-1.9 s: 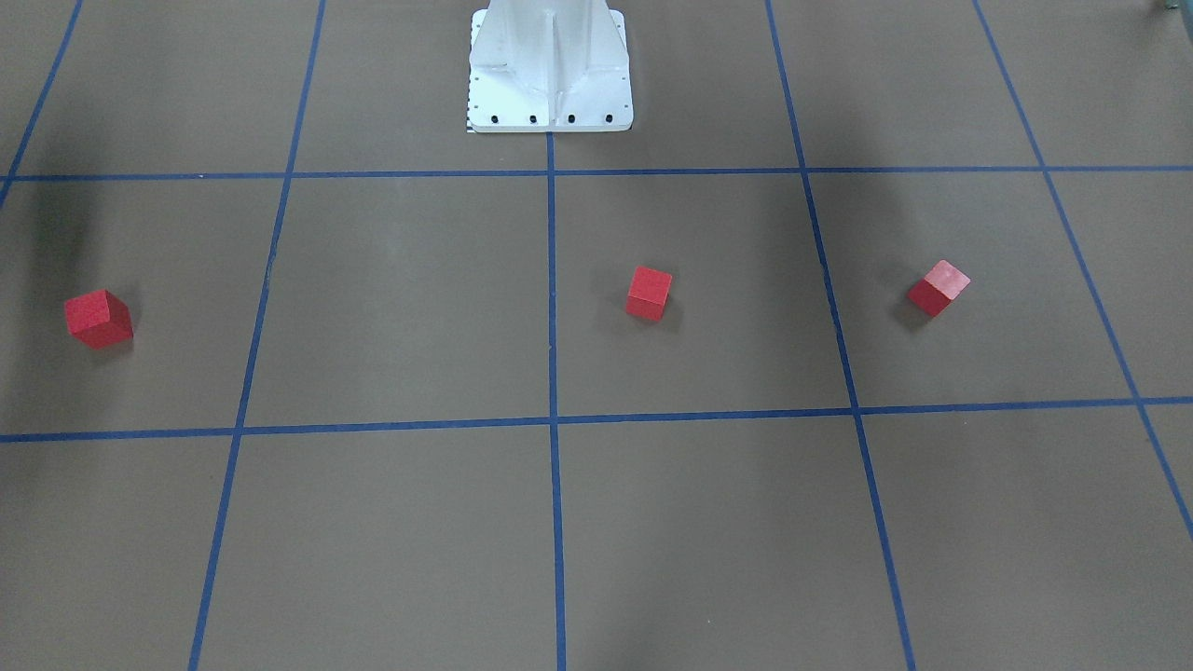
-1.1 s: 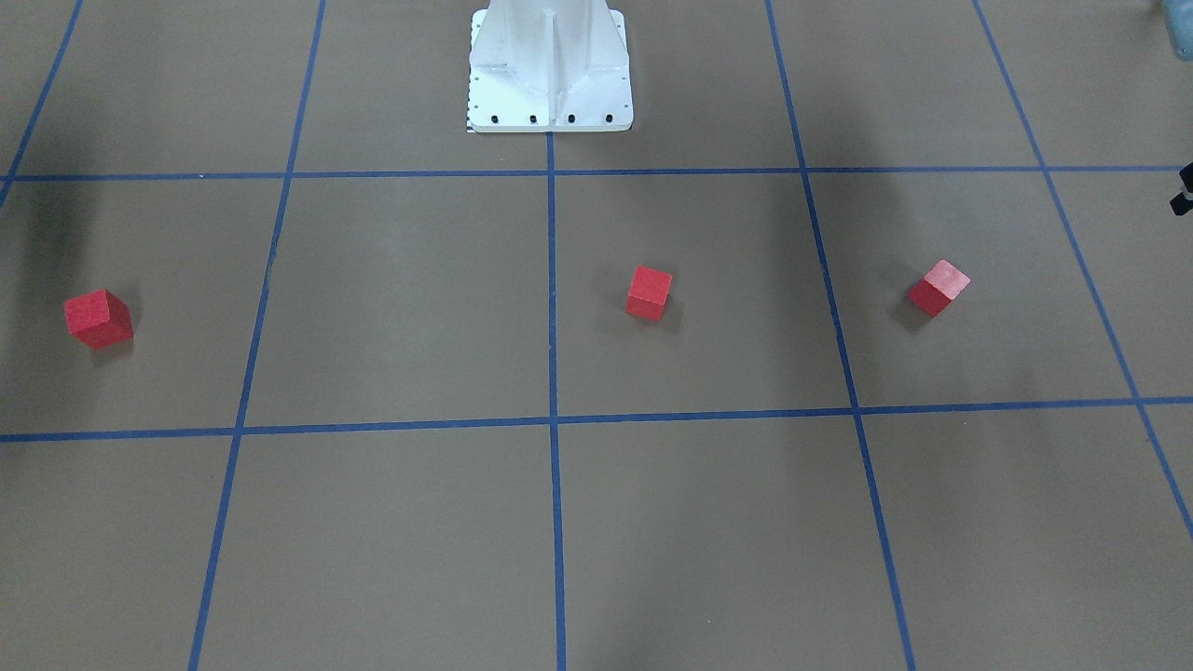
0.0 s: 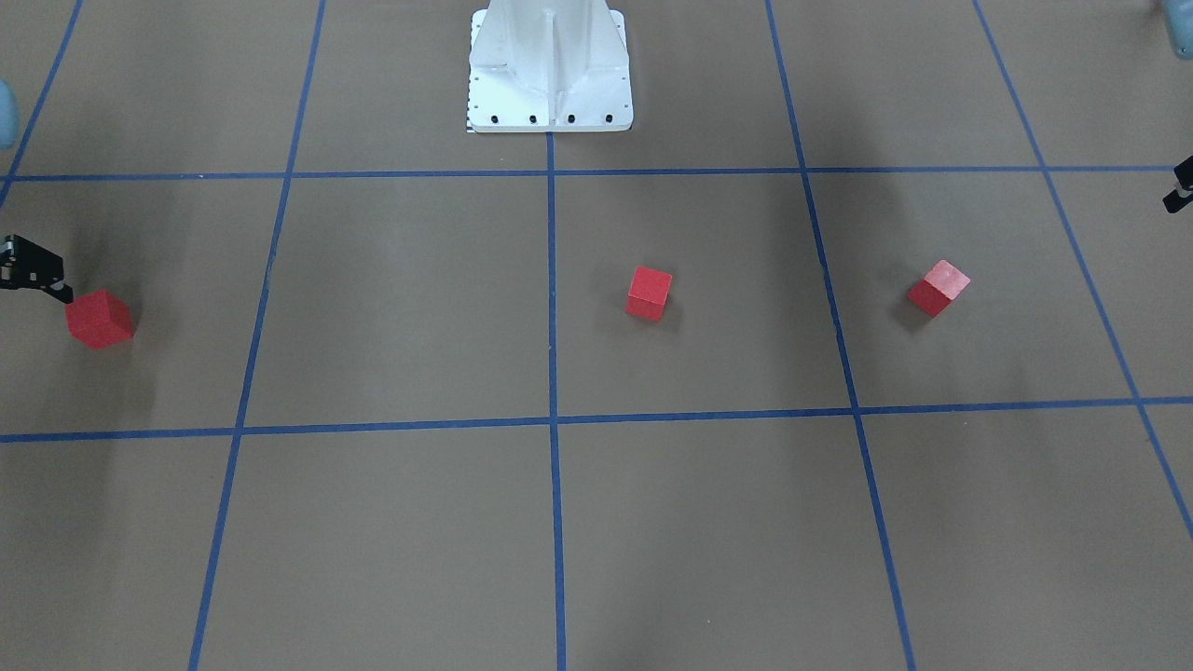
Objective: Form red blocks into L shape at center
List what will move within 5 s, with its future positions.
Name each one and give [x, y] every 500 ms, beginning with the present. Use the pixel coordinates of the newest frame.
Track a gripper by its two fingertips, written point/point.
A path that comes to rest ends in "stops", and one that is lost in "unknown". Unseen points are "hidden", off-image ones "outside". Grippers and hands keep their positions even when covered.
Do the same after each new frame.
red block: [99, 319] [99, 319] [104, 320] [148, 329] [192, 338] [305, 330] [456, 315] [533, 321] [551, 321] stops
robot's right gripper: [70, 299]/outside [116, 299]/[46, 319] [130, 306]/[60, 324] [127, 312]/[70, 327] [153, 328]/[113, 337] [332, 333]/[295, 337] [497, 311]/[460, 309] [565, 325]/[528, 320] [574, 324]/[537, 321] [572, 323]/[535, 322] [581, 321]/[526, 321]

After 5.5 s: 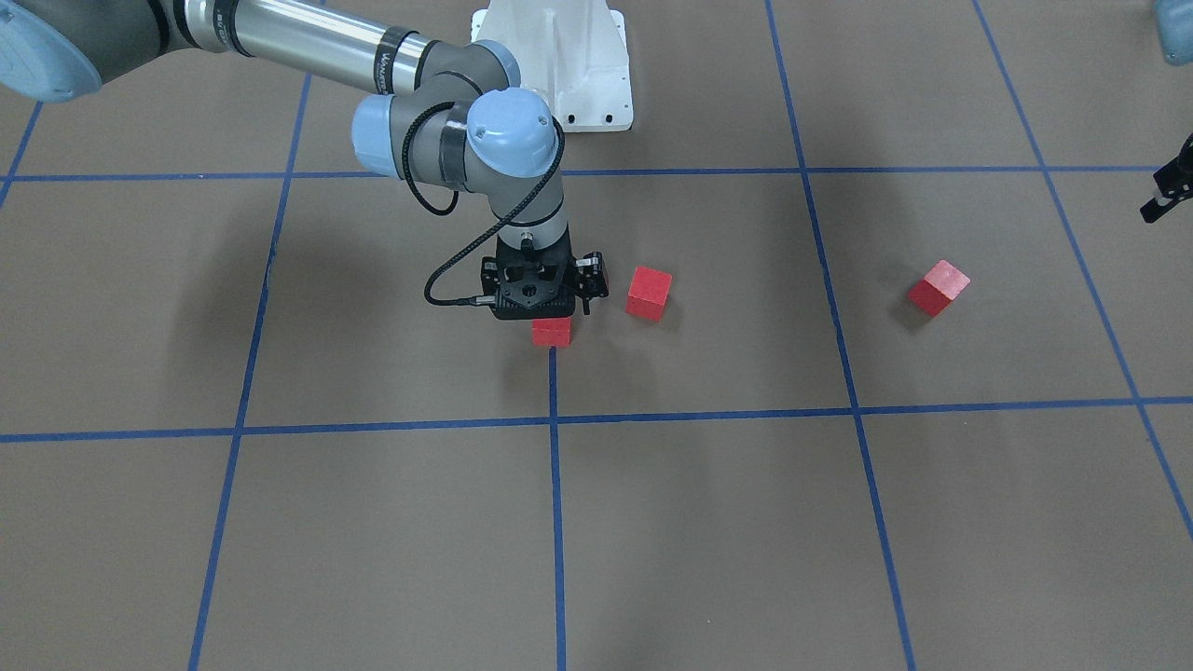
red block: [649, 293] [649, 293] [649, 293] [649, 293] [649, 293] [647, 293] [644, 293] [643, 304] [632, 320] [584, 343] [553, 357]
robot's left gripper: outside/[1144, 219] [1037, 268]/[970, 251] [819, 271]/[755, 247] [714, 266]/[653, 243] [682, 285]/[622, 267] [674, 298]/[613, 281] [665, 302]/[619, 290] [662, 308]/[626, 298] [650, 325]/[611, 316] [585, 355]/[543, 351] [573, 365]/[533, 363]
robot's right gripper: [584, 314]/[519, 316] [472, 306]/[401, 305] [287, 336]/[215, 335] [201, 344]/[126, 345] stops

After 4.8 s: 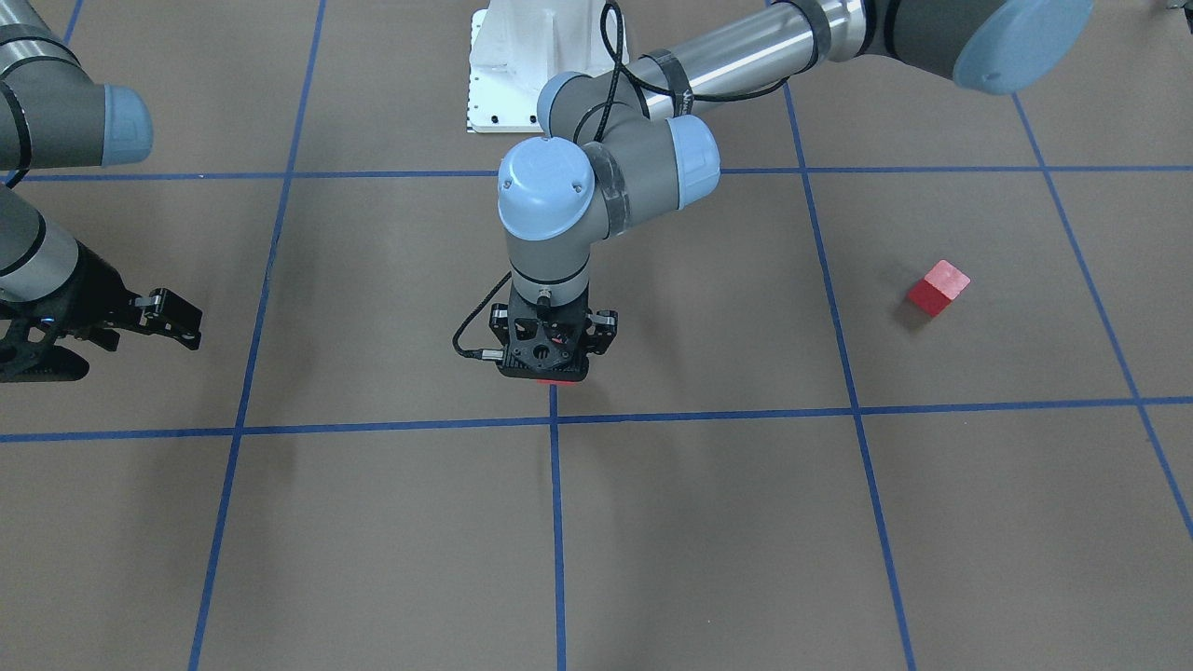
robot's left gripper: [576, 365]/[535, 362] [569, 362]/[529, 360] [567, 360]/[528, 357] [565, 355]/[526, 353] [567, 356]/[528, 354] [567, 355]/[528, 353] [566, 354]/[528, 351] [567, 352]/[525, 349] [573, 352]/[507, 346] [649, 302]/[578, 292] [878, 292]/[807, 270]

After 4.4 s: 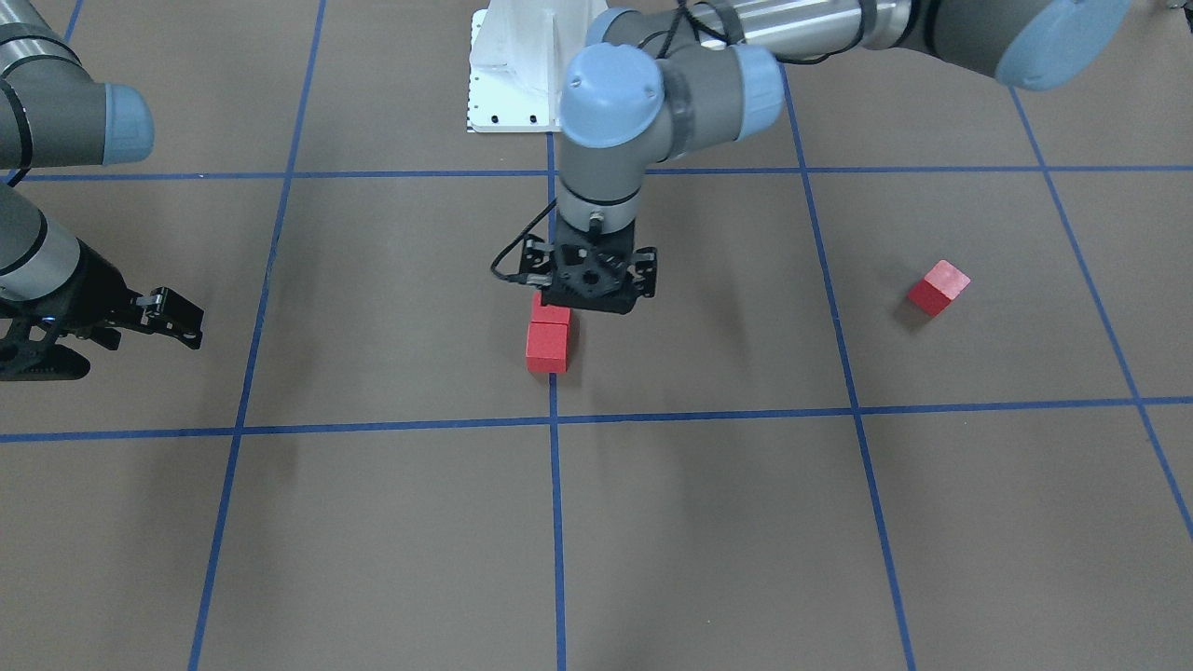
red block: [938, 287] [938, 287] [938, 287] [938, 287] [938, 287] [938, 287] [937, 287] [932, 287] [882, 295] [788, 310] [694, 325]
robot's left gripper: [622, 312]/[550, 303] [834, 288]/[764, 268] [1015, 312]/[948, 278] [1028, 314]/[964, 279] [984, 309]/[926, 275] [970, 308]/[915, 274] [963, 317]/[912, 283] [945, 312]/[914, 291] [910, 313]/[872, 308] [787, 324]/[757, 343] [688, 327]/[676, 360]

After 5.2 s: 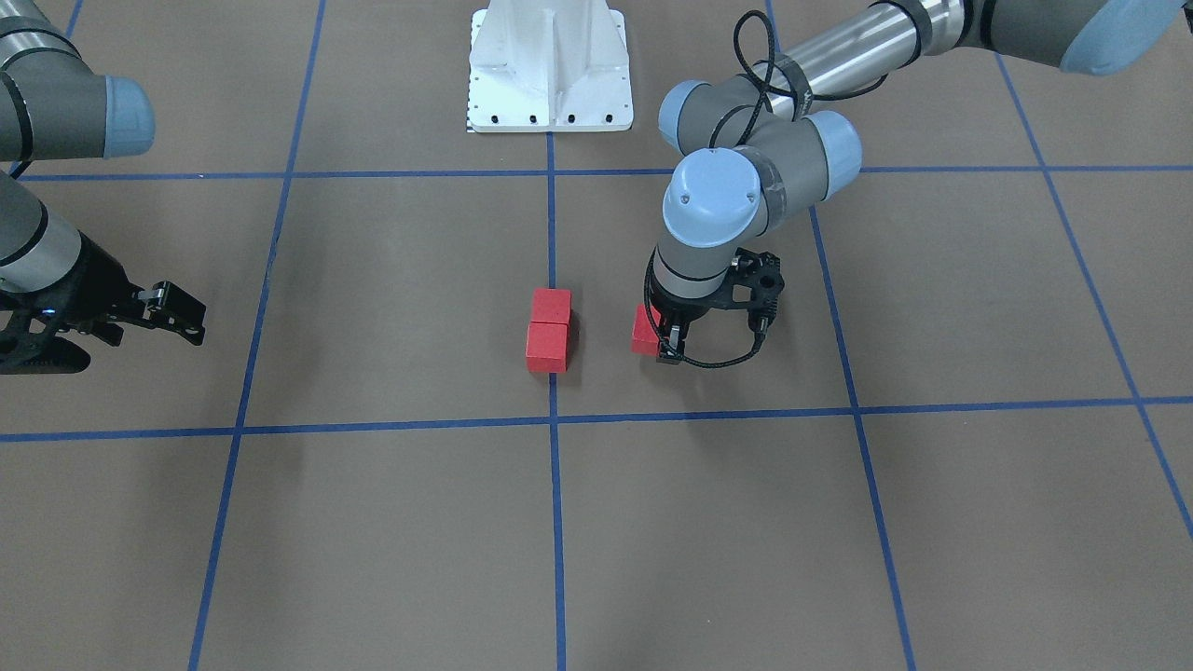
red block: [652, 332] [634, 338] [615, 344] [600, 347] [593, 343] stops
robot's left gripper: [670, 323]/[665, 357] [622, 316]/[623, 351] [609, 330]/[612, 365] [613, 336]/[614, 371] [607, 332]/[607, 367] stops

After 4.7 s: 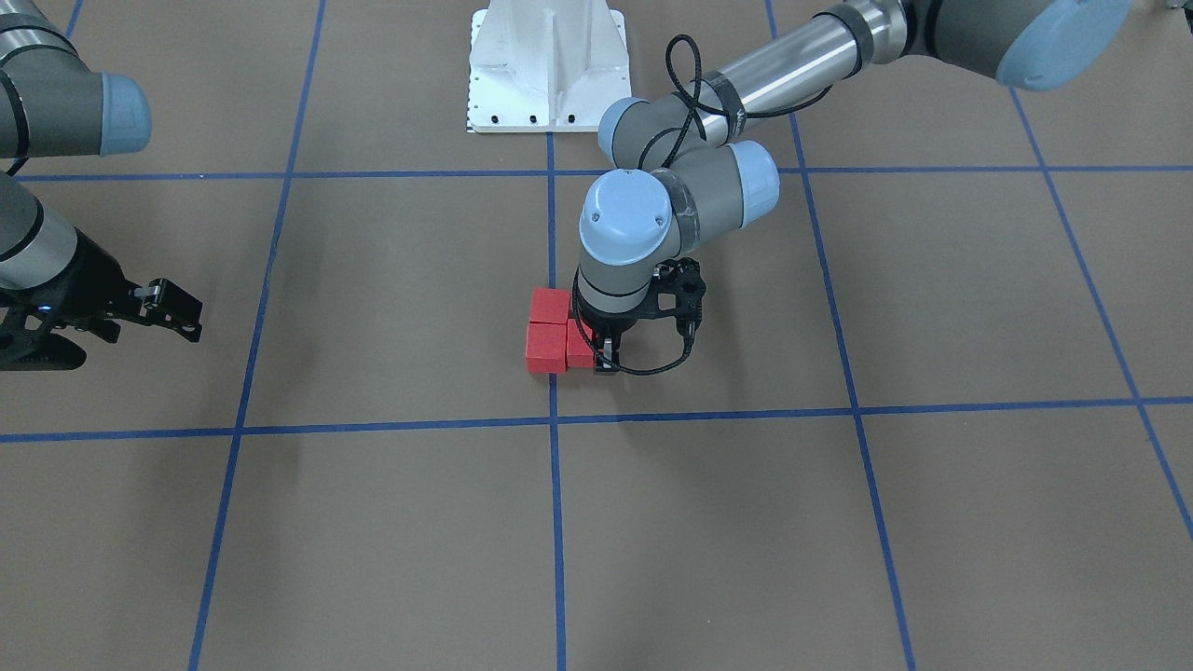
robot's left gripper: [601, 333]/[600, 368] [600, 333]/[600, 367] [597, 335]/[597, 370] [597, 336]/[596, 371] [597, 336]/[597, 371] [598, 321]/[597, 381] [593, 313]/[591, 374] [654, 274]/[644, 333] [826, 213]/[793, 254] [1008, 207]/[956, 230] outside/[1134, 229]
robot's right gripper: [196, 336]/[121, 337] [196, 336]/[121, 337] [196, 337]/[121, 337] [197, 336]/[121, 337] [197, 336]/[121, 337] [197, 336]/[122, 337] [197, 336]/[121, 337] [195, 337]/[120, 337] [171, 334]/[95, 334] [72, 326]/outside outside

